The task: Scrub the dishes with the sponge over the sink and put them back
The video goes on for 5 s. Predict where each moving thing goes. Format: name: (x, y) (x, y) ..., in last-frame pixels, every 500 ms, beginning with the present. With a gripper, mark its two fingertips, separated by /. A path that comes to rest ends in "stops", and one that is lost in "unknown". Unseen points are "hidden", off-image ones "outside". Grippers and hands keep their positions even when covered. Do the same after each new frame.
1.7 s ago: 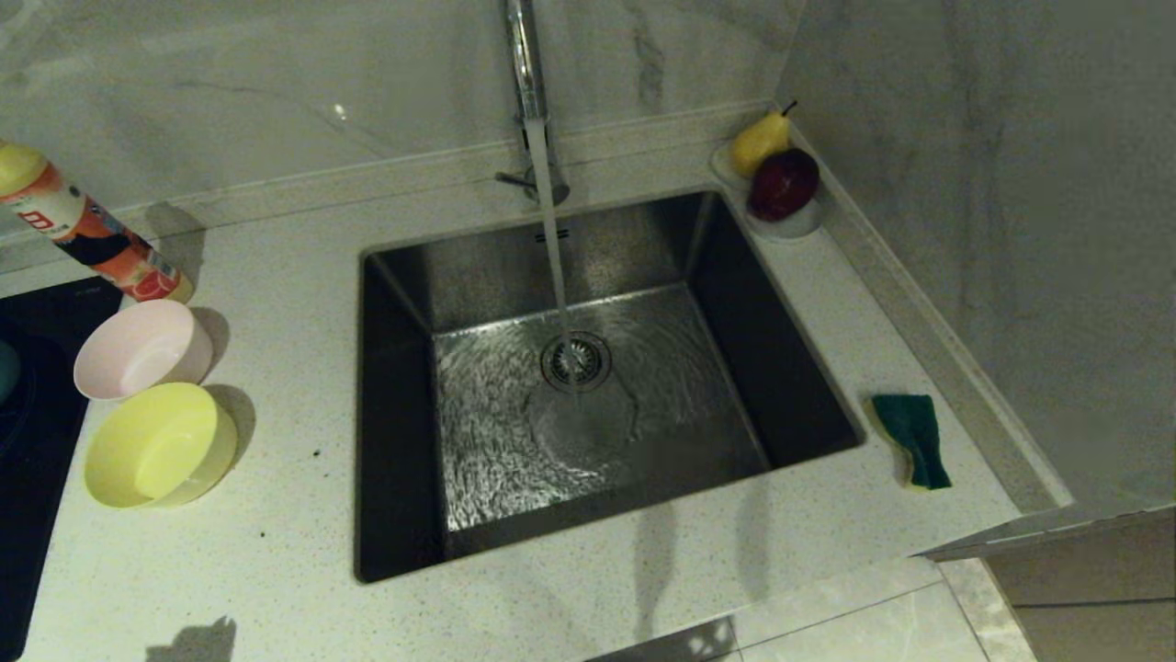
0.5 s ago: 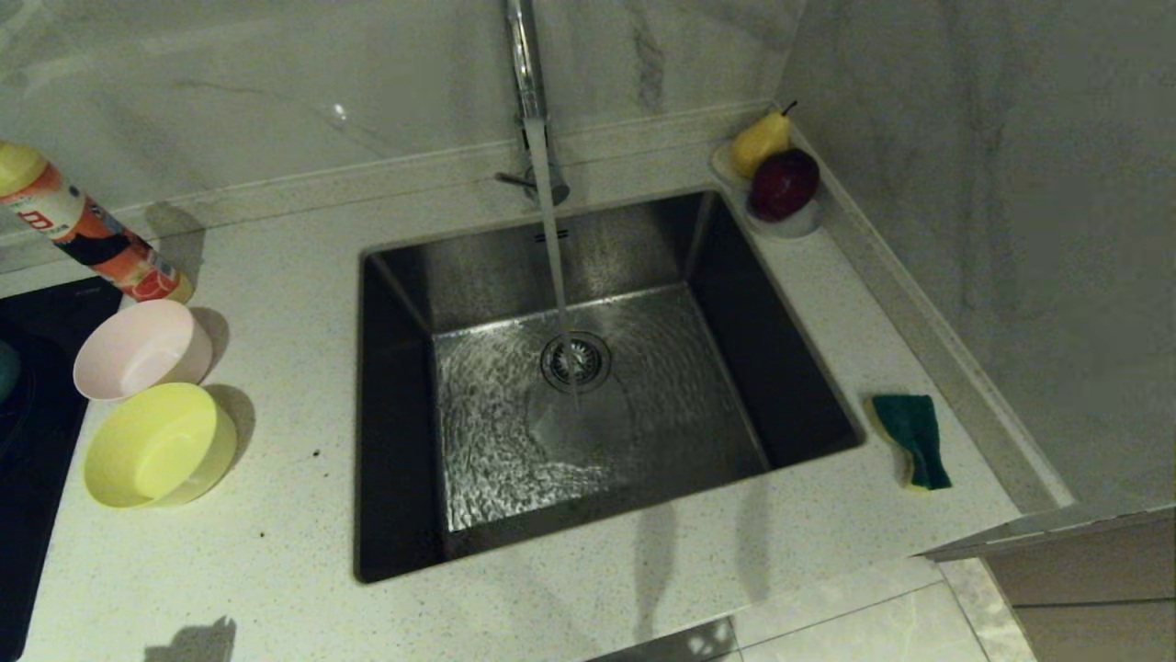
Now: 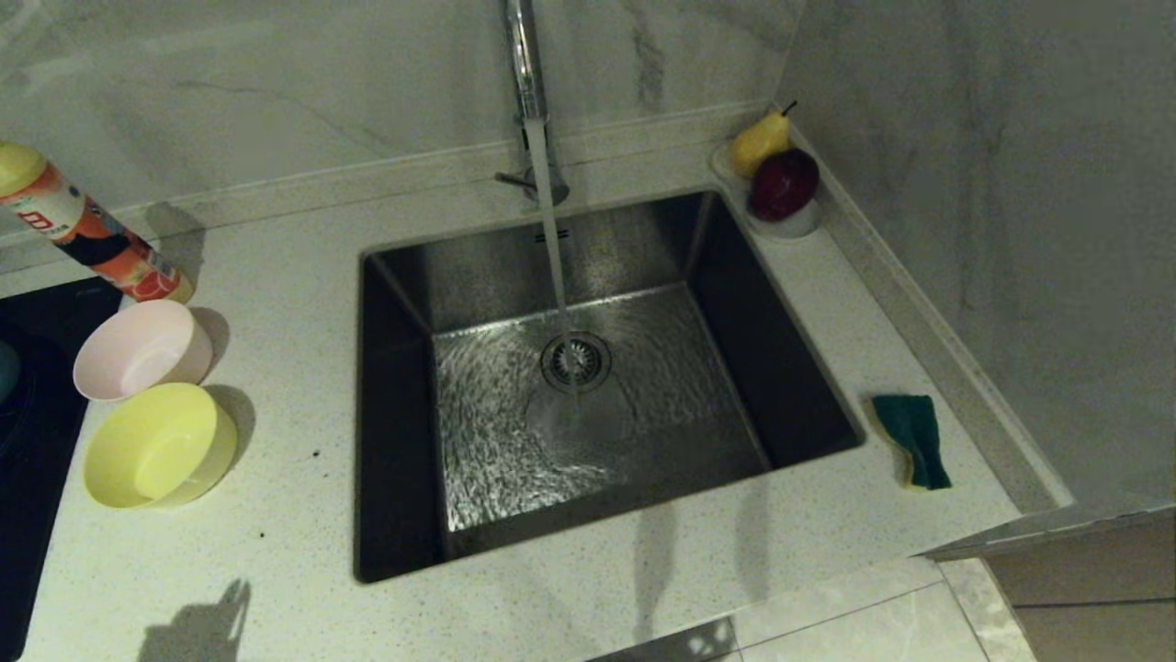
robot's left gripper: outside outside (218, 236)/(218, 235) (409, 253)/(410, 252) (464, 264)/(465, 263) (480, 257)/(480, 256) (483, 238)/(484, 237) (487, 222)/(488, 221) (493, 213)/(493, 212) (500, 208)/(500, 208) (497, 192)/(498, 191)

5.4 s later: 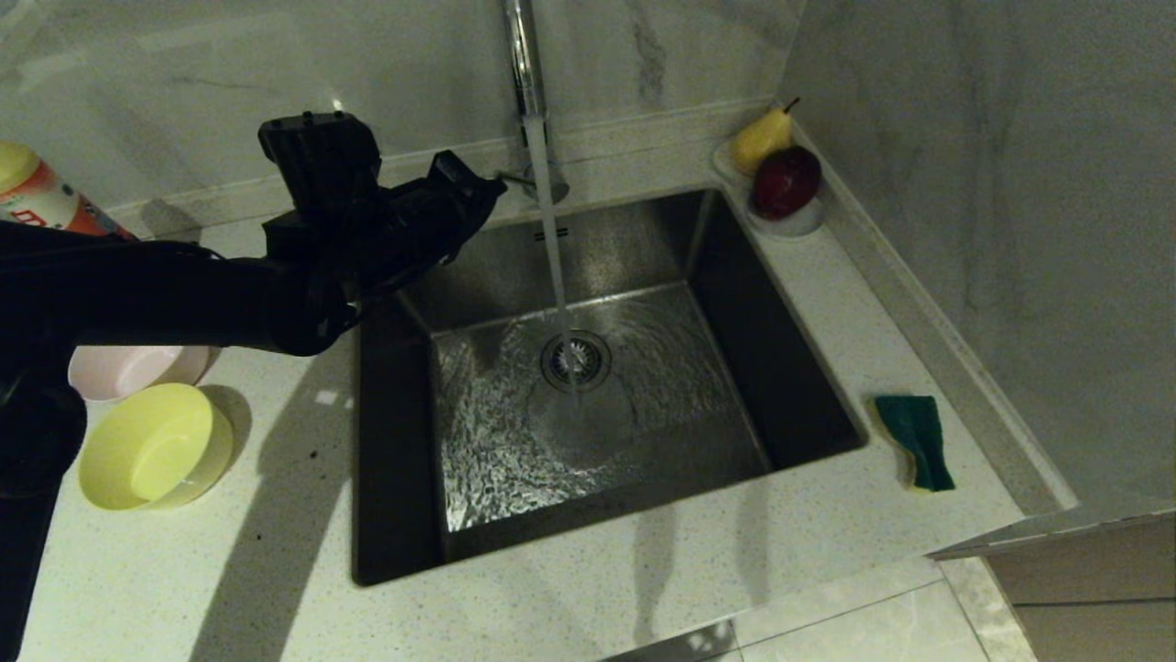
chrome faucet lever: (514, 180) (513, 176) (514, 168) (515, 159) (516, 151) (516, 151) (516, 151) (516, 151) (514, 152) stops
robot's left gripper: (497, 187)/(497, 186) (500, 179)/(500, 178) (504, 174)/(504, 173) (509, 161)/(509, 160) (488, 163)/(489, 162) (470, 133)/(470, 132) (489, 108)/(489, 107) (524, 125)/(525, 124) (535, 151)/(535, 150) (527, 156)/(528, 156) (505, 157)/(506, 156)

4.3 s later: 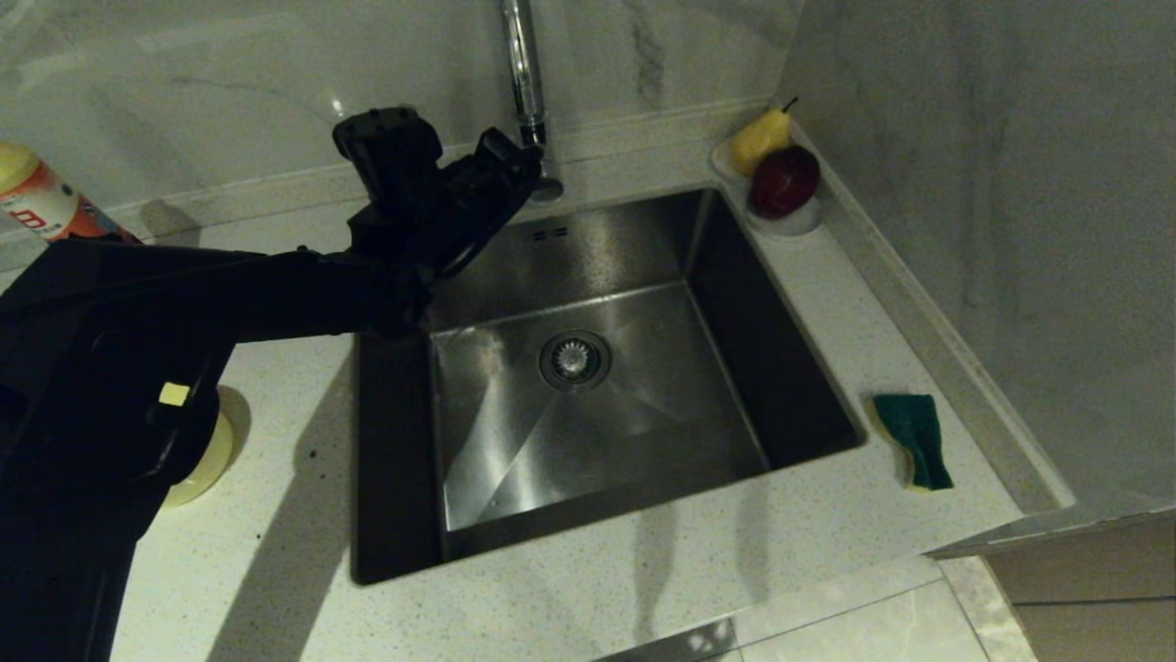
robot's left gripper: (533, 154)/(534, 153) (515, 156)/(515, 156) (496, 153)/(496, 153) (470, 104)/(471, 104) (388, 51)/(389, 49) (33, 145)/(35, 144) outside outside (2, 391)/(3, 390) (35, 400)/(37, 398) (3, 438)/(61, 383)

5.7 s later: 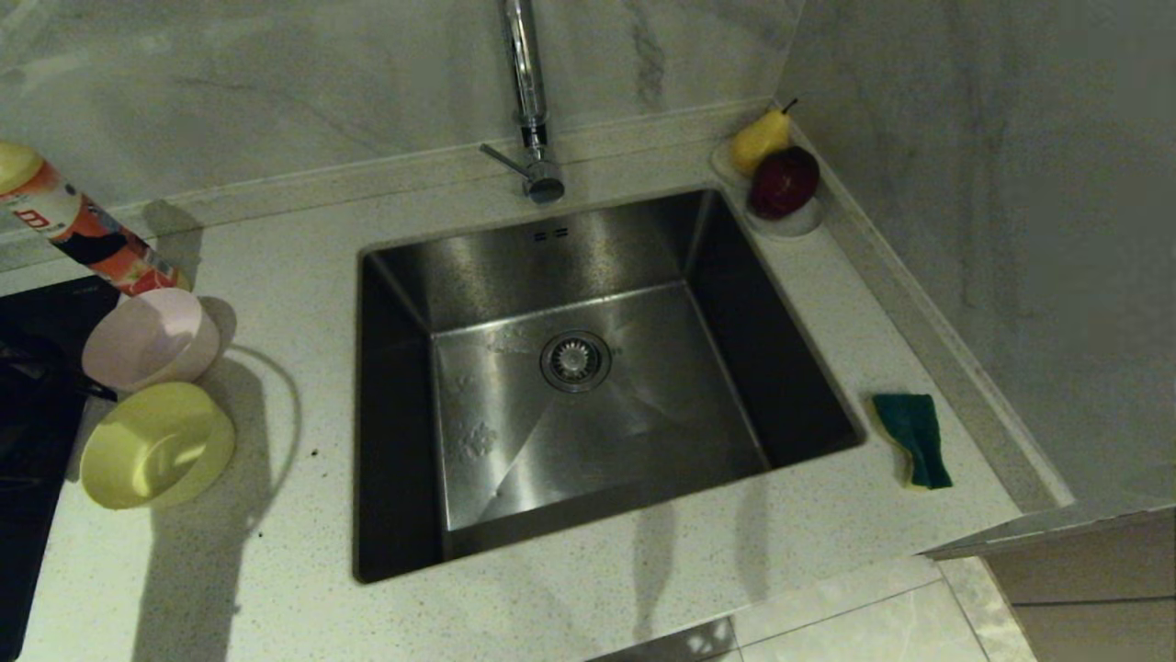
pink bowl: (151, 342) (158, 331) (158, 331) (158, 331) (154, 335) (145, 343) (135, 352) (98, 328) (57, 300) (79, 332) (127, 372)
robot's left gripper: (32, 480)/(106, 398) (35, 453)/(105, 361) (11, 436)/(77, 337) (30, 454)/(91, 357) (47, 468)/(106, 373) (60, 477)/(118, 385) (73, 455)/(107, 399) (74, 405)/(75, 404) (9, 350)/(9, 349) (23, 382)/(24, 380) (87, 428)/(88, 427)

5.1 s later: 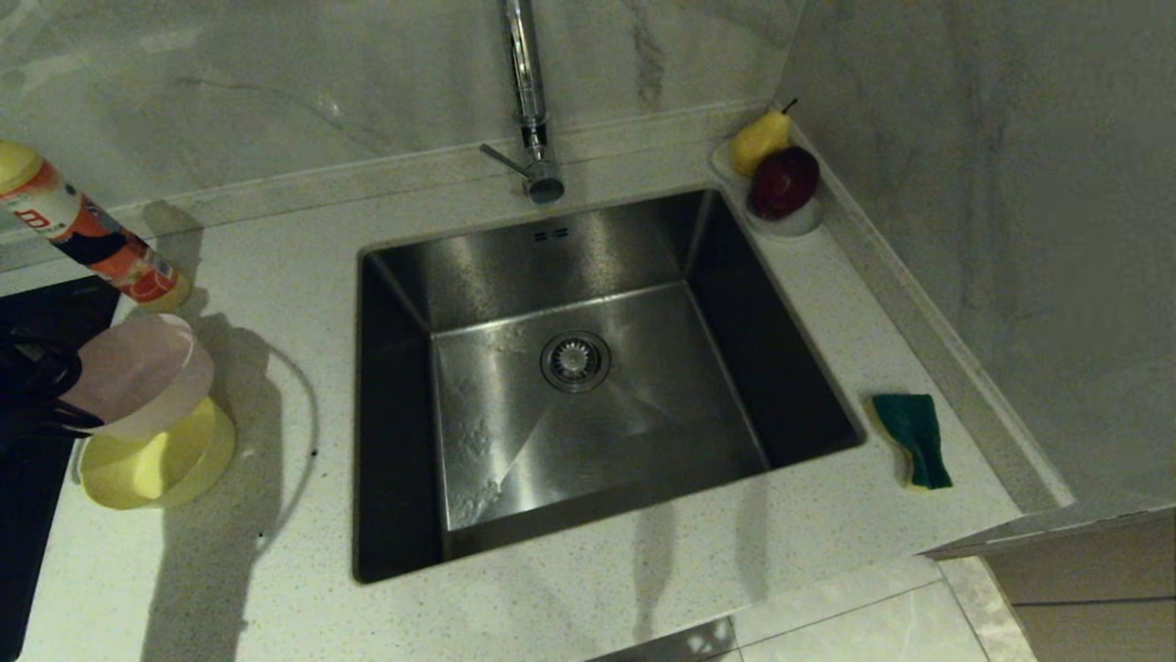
pink bowl: (134, 377) (130, 392) (121, 375) (119, 400) (134, 430) (135, 431) (141, 443) stops
yellow bowl: (158, 445) (153, 419) (160, 445) stops
robot's left gripper: (90, 431)/(91, 430) (91, 450)/(92, 449) (70, 428)/(71, 427) (62, 455)/(64, 454) (79, 482)/(81, 481) (79, 482)/(80, 480) (46, 496)/(102, 438) outside/(11, 358) outside outside outside

